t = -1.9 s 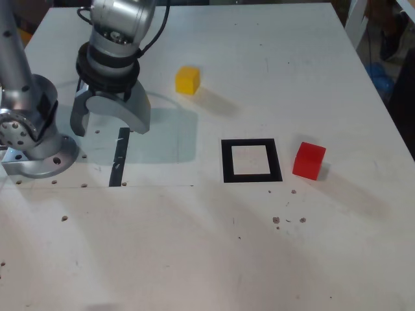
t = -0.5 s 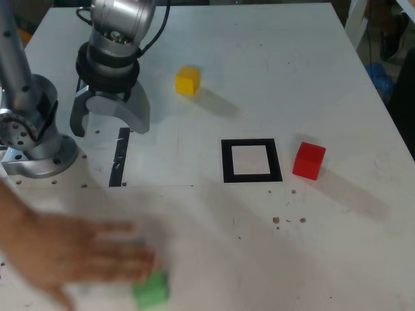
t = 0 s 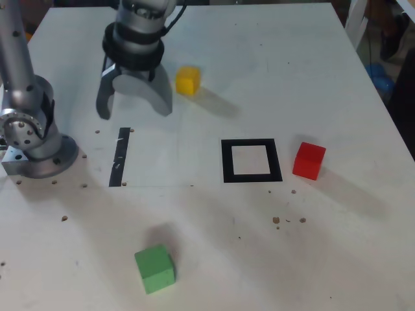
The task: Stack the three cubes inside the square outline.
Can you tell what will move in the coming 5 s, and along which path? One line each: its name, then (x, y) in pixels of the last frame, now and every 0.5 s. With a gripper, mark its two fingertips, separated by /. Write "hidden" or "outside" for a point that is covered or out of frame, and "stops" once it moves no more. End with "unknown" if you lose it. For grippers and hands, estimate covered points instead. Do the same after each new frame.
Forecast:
red cube: (309, 161) (309, 161) (309, 161) (309, 161) (309, 161) (307, 160) (305, 159) (282, 154) (260, 149) (247, 147) (248, 149)
gripper: (160, 122)/(109, 110) (205, 118)/(154, 99) (269, 150)/(218, 123) (337, 153)/(280, 130) (330, 181)/(284, 158) (321, 177)/(293, 163) (312, 169)/(295, 161) (298, 153)/(280, 148) (255, 152)/(238, 150) (252, 153)/(234, 151) (285, 161)/(235, 154)

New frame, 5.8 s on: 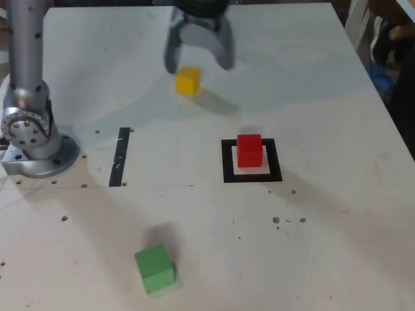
yellow cube: (187, 80) (187, 80) (188, 80) (190, 81) (191, 81) (217, 71) (241, 104) (247, 124) (250, 129) (250, 132) (251, 133)
gripper: (230, 77)/(179, 65) (211, 83)/(168, 64) (201, 94)/(170, 79) (193, 92)/(181, 86) (186, 86)/(183, 84) (216, 72)/(211, 70) (233, 114)/(227, 113) (239, 131)/(233, 130) (246, 138)/(234, 135) (260, 144)/(235, 138) (280, 149)/(235, 138)

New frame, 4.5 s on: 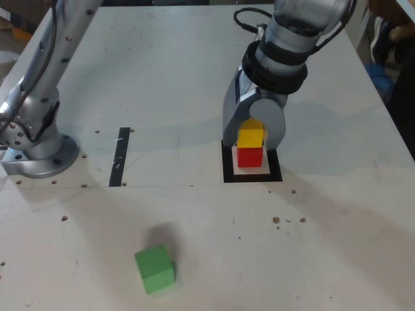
green cube: (155, 269) (155, 269) (155, 269) (155, 269) hidden hidden hidden hidden hidden (226, 92) (221, 92)
gripper: (260, 144)/(235, 138) (280, 149)/(235, 138) (296, 135)/(235, 119) (233, 192)/(171, 148) (157, 278)/(114, 218) (152, 310)/(122, 263) (146, 289)/(133, 269) (151, 258)/(144, 249) (180, 191)/(173, 186) (222, 95)/(214, 94) (215, 104)/(208, 103)

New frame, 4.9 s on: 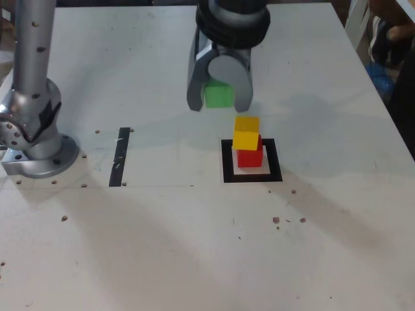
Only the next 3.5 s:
green cube: (219, 91) (229, 99) (239, 108) (245, 113) stops
gripper: (213, 101)/(206, 100) (229, 117)/(222, 115) (239, 124)/(227, 122) (264, 132)/(228, 124) (285, 135)/(228, 121) (266, 95)/(200, 85) (209, 90)/(146, 87) (138, 153)/(80, 140)

